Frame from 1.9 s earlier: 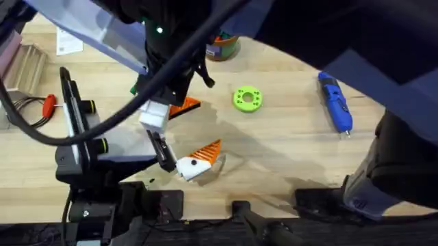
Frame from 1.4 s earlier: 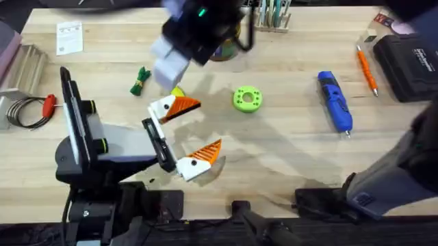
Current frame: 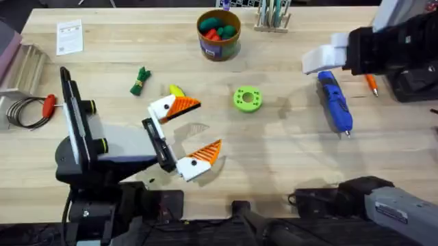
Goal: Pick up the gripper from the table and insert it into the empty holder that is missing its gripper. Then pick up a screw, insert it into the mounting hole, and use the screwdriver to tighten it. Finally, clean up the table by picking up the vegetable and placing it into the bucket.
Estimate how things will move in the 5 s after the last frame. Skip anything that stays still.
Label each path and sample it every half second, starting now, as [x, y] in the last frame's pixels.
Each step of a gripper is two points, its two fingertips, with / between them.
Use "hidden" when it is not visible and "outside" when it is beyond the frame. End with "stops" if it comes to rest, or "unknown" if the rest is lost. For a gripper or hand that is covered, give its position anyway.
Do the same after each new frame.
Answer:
blue electric screwdriver: [335, 103] [335, 103] [335, 103] [335, 103] [335, 103] [335, 103] [334, 103] [336, 77] [326, 34] [268, 3] [237, 12]
left gripper: [201, 103]/[221, 139] [205, 110]/[217, 131] [209, 116]/[213, 124] stops
right gripper: [307, 74]/[352, 68] [312, 73]/[356, 69] [317, 72]/[360, 70] [316, 78]/[357, 76] [310, 89]/[350, 85] [308, 97]/[344, 92] [317, 95]/[341, 92] [326, 62]/[346, 60] [333, 19]/[353, 16] outside outside

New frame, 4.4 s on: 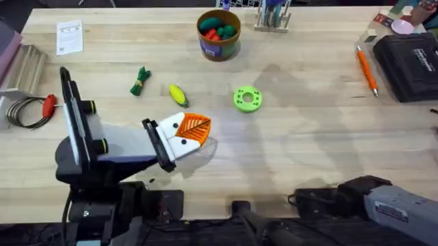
blue electric screwdriver: [274, 1] [243, 10] [214, 23] [194, 40] [173, 49] [160, 55] [153, 61] [151, 63] [151, 64] [151, 65] [142, 55]
right gripper: outside outside outside [173, 22]/[183, 4] [160, 41]/[171, 16] [147, 61]/[156, 34] [142, 70]/[148, 45] [141, 75]/[147, 49] [142, 76]/[147, 50] [143, 76]/[148, 51] [134, 74]/[138, 40]

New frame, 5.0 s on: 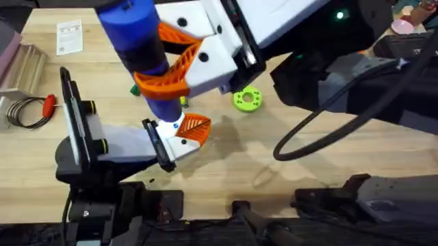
blue electric screwdriver: [142, 55] [140, 60] [138, 66] [138, 66] [138, 67] [138, 68] [140, 68] [142, 68] [143, 57] [164, 33] [218, 27]
right gripper: [134, 74]/[138, 40] [134, 78]/[136, 46] [132, 84]/[134, 53] [132, 84]/[134, 53] [131, 84]/[134, 53] [131, 84]/[134, 54] [133, 84]/[136, 54] [135, 84]/[138, 54] [134, 72]/[138, 40] [148, 31]/[156, 11] [200, 5]/[214, 2]

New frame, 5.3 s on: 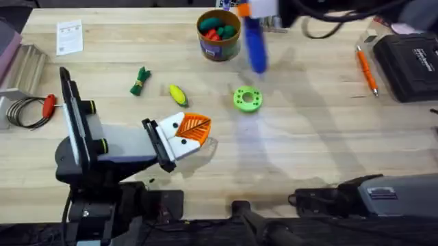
blue electric screwdriver: [253, 33] [278, 51] [304, 69] [307, 72] stops
left gripper: [210, 119]/[211, 121] [210, 119]/[211, 121] [210, 119]/[211, 121] [201, 105]/[220, 139] [194, 94]/[218, 127] [154, 79]/[193, 97] [135, 72]/[178, 79] [139, 83]/[180, 79] [154, 98]/[189, 84] [163, 103]/[192, 87] [171, 100]/[185, 94]
right gripper: [239, 10]/[256, 5] [263, 42]/[275, 29] [287, 74]/[293, 53] [285, 81]/[294, 46] [297, 19]/[316, 0] [322, 33]/[356, 15] [306, 91]/[346, 76] [305, 98]/[344, 83] stops

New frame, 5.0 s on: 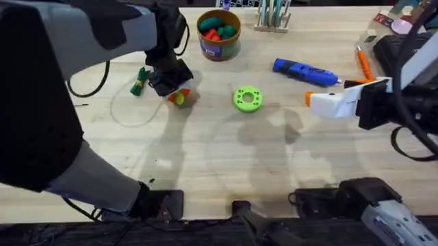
yellow and green toy corn: [179, 96] [185, 69] [195, 16] [210, 8] [216, 18] [222, 28] [224, 32] stops
green toy asparagus bundle: [140, 81] [140, 81] [140, 81] [140, 81] [140, 81] [140, 81] [140, 81] [140, 81] [140, 81] [138, 65] [137, 24]
left gripper: [171, 100]/[185, 94] [177, 72]/[192, 67] [186, 15]/[203, 12] [193, 7]/[210, 3] [157, 19]/[185, 12] [121, 30]/[159, 22] [103, 52]/[142, 47] [116, 72]/[147, 74] [126, 84]/[147, 88] [130, 69]/[141, 72] [129, 26]/[141, 28]

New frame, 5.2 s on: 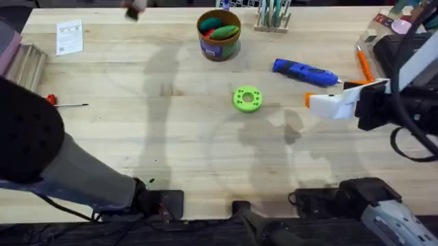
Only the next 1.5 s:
green toy asparagus bundle: [136, 7] [162, 13] [187, 20] [213, 26]
left gripper: [129, 8]/[141, 11] [147, 9]/[168, 15] [165, 10]/[194, 19] [183, 12]/[221, 23]

